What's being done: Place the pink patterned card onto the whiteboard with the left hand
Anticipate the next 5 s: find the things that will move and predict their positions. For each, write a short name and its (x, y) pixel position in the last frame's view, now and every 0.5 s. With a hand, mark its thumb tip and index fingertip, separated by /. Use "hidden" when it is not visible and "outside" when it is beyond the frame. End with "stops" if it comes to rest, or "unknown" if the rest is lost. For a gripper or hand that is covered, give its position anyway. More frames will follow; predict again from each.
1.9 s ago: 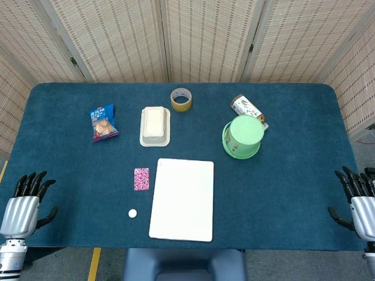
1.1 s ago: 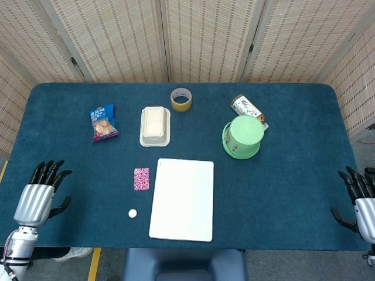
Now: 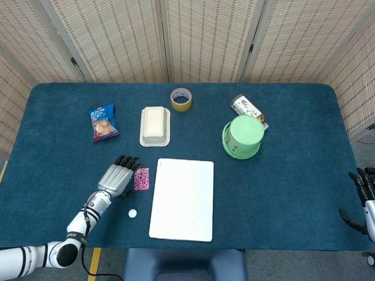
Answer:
pink patterned card: (142, 179) (142, 179) (142, 179) (142, 179) (142, 179) (142, 179) (147, 180) (164, 187) (176, 192) stops
left robot hand: (133, 191)/(142, 165) (138, 192)/(148, 166) (138, 191)/(148, 166) (138, 191)/(147, 167) (138, 191)/(147, 167) (139, 191)/(147, 167) (143, 191)/(152, 167) (159, 195)/(169, 174) (171, 199)/(182, 177) (158, 201)/(169, 179) (140, 209)/(149, 189)
right robot hand: (340, 209)/(349, 173) (341, 208)/(350, 172) (343, 208)/(352, 172) (343, 208)/(353, 173) (344, 209)/(354, 173) (344, 209)/(354, 173) (343, 209)/(353, 173) (345, 209)/(355, 173) (347, 210)/(358, 174) (345, 209)/(356, 173) (342, 208)/(351, 172)

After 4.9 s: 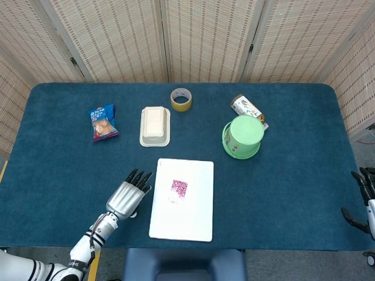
small white round magnet: (132, 213) (132, 213) (132, 213) (132, 213) (132, 213) (135, 211) (151, 201) (176, 196) hidden (179, 194) (179, 194)
left robot hand: (141, 208)/(151, 187) (137, 212)/(145, 196) (135, 215)/(141, 202) (134, 216)/(139, 204) (133, 216)/(138, 204) (135, 214)/(141, 201) (151, 205)/(159, 190) (175, 200)/(185, 187) (179, 197)/(189, 181) (175, 193)/(186, 173) (127, 173)/(132, 147)

